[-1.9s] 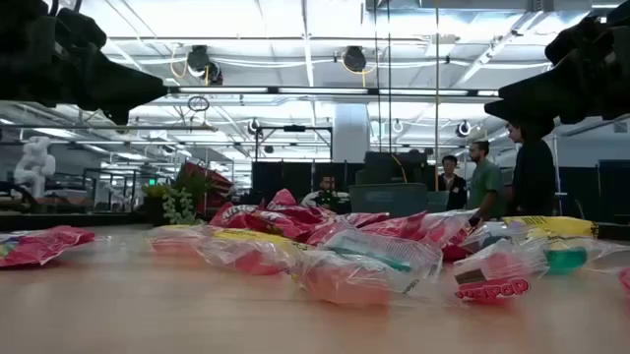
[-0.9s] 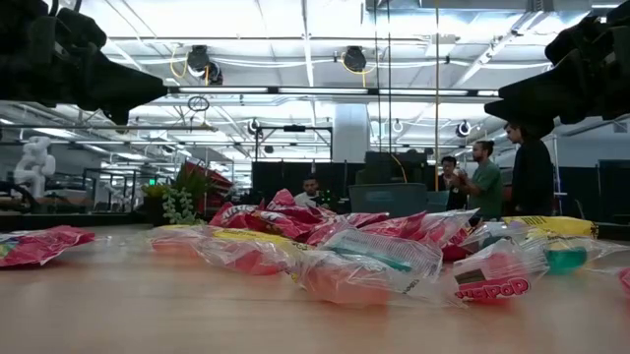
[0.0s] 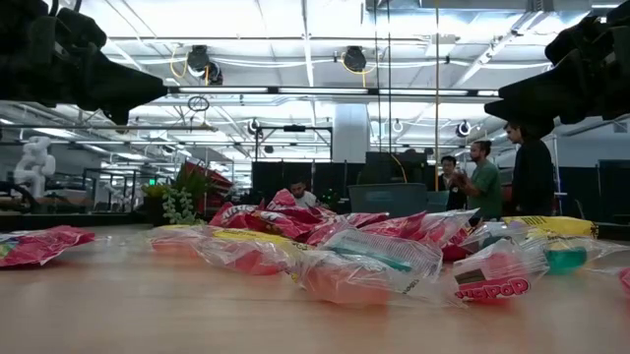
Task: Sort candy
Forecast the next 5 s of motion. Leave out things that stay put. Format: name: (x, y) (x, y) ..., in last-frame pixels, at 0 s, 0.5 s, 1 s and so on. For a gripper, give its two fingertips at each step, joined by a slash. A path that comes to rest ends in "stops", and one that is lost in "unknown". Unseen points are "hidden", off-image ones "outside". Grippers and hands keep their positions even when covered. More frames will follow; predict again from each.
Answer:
robot's left gripper: (167, 91)/(161, 84) (167, 91)/(161, 84) (167, 91)/(161, 84) (167, 91)/(161, 84) (167, 91)/(161, 84) (167, 91)/(161, 84) (167, 91)/(161, 84) (167, 85)/(162, 78) (163, 44)/(159, 35) (131, 101)/(136, 92) (84, 95)/(93, 89)

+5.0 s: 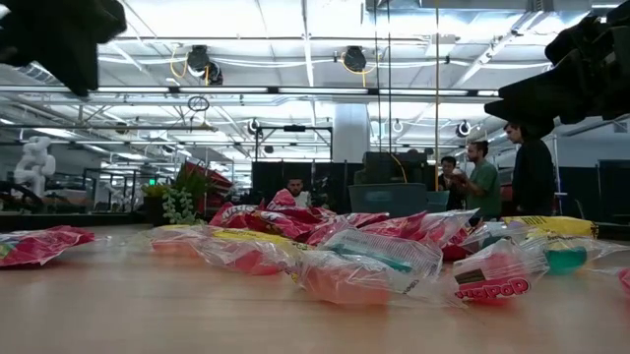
robot's left gripper: (84, 95)/(93, 89) (23, 62)/(26, 60) (29, 57)/(34, 55) (21, 64)/(48, 53) (22, 60)/(52, 47) outside outside outside outside outside outside

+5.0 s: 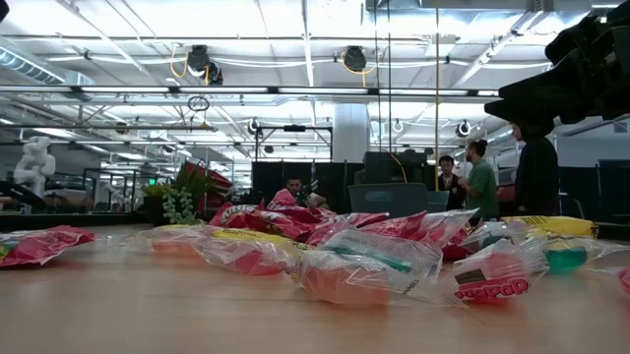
green plastic basket: hidden hidden hidden hidden (6, 54) (118, 97) (232, 151) (260, 183) (246, 190) (251, 182) (249, 177)
robot's left gripper: outside outside outside outside outside (169, 113)/(169, 114) (289, 146)/(290, 146) (299, 192)/(300, 192) (291, 199)/(291, 199) (293, 197)/(294, 197) (294, 173)/(294, 173)

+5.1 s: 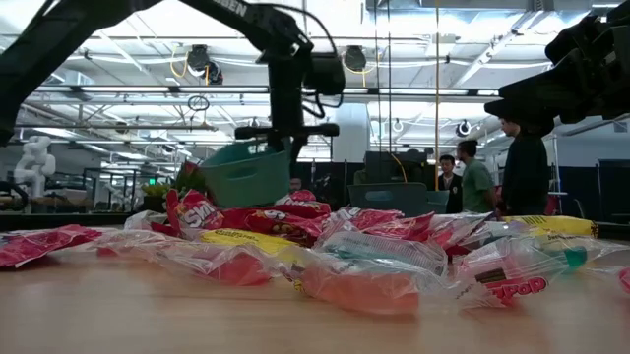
green plastic basket: (246, 176) (236, 189) (248, 200) (262, 200) stops
robot's left gripper: (288, 177)/(289, 176) (278, 193)/(278, 193) (287, 214)/(292, 214) (305, 212)/(312, 211) (303, 211)/(309, 210) (302, 197)/(309, 195) (305, 155)/(312, 153) (331, 68)/(337, 63) (337, 6)/outside (398, 36)/(402, 24) (284, 55)/(280, 45)
robot's right gripper: (496, 96)/(484, 110) (496, 96)/(484, 110) (496, 96)/(484, 110) (496, 96)/(484, 110) (496, 96)/(484, 110) (496, 96)/(484, 110) (496, 96)/(484, 110) (496, 96)/(484, 110) (496, 95)/(484, 110) (486, 68)/(478, 84) (439, 108)/(456, 116)

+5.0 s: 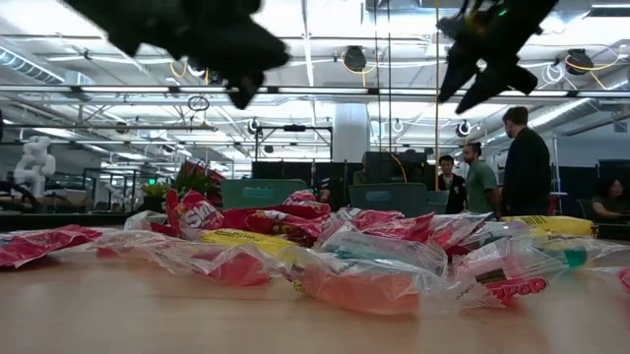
blue-gray plastic basket: (388, 204) (388, 204) (388, 204) (387, 189) (381, 173) (357, 191) (368, 193) (370, 191) (371, 201) stops
robot's left gripper: (284, 55)/(280, 45) (199, 17)/(192, 8) (183, 28)/(175, 18) stops
robot's right gripper: (439, 108)/(456, 116) (428, 168)/(451, 174) (424, 208)/(447, 212) (431, 216)/(432, 216) (406, 179)/(406, 179) (382, 213)/(382, 213) (399, 189)/(399, 189) (398, 207)/(398, 207) (398, 213)/(401, 214) (399, 197)/(407, 199) (457, 137)/(474, 140)

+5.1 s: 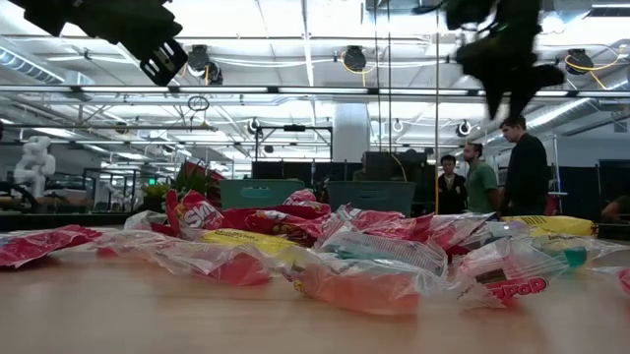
yellow plastic basket: hidden hidden hidden hidden hidden hidden hidden (623, 63) (566, 61) (536, 114) (505, 167)
robot's left gripper: (180, 31)/(173, 21) (180, 31)/(173, 21) (180, 31)/(173, 21) (183, 33)/(176, 23) (184, 34)/(177, 24) (185, 35)/(178, 26) (185, 35)/(178, 26) (185, 35)/(178, 26) (200, 49)/(195, 42) (205, 55)/(201, 48) (218, 77)/(218, 73)
robot's right gripper: (497, 121)/(514, 124) (582, 81)/(575, 95) outside outside outside outside outside outside (530, 84)/(530, 84) (469, 123)/(469, 123) (468, 175)/(468, 175)

